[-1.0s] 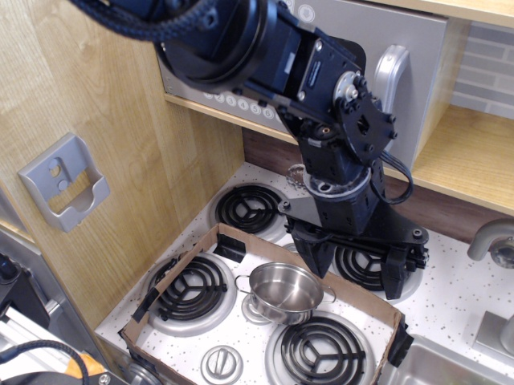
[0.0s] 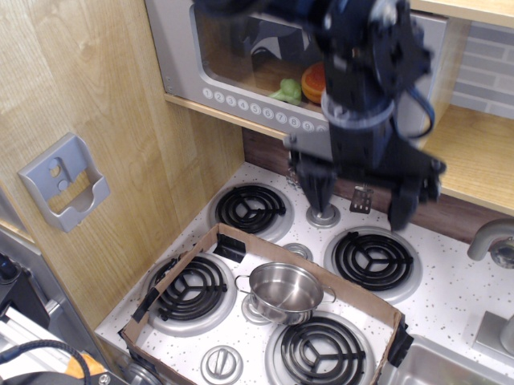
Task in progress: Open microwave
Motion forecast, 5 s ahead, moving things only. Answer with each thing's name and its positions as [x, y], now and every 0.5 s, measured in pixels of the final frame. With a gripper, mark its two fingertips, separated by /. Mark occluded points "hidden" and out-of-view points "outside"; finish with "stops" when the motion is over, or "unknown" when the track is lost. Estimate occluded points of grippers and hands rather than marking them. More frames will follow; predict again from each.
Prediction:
gray microwave door: [288, 59] [288, 59] [288, 59] [288, 60] [287, 62] [286, 63] [281, 72] [278, 76] stops
black robot gripper: [320, 213]/[396, 230] [317, 151]/[387, 166] [324, 120]/[390, 135] [333, 111]/[390, 125] [343, 109]/[388, 119] [353, 106]/[386, 113] [335, 129]/[379, 139] [333, 165]/[405, 182] [381, 233]/[469, 261] [492, 199]/[507, 231] outside

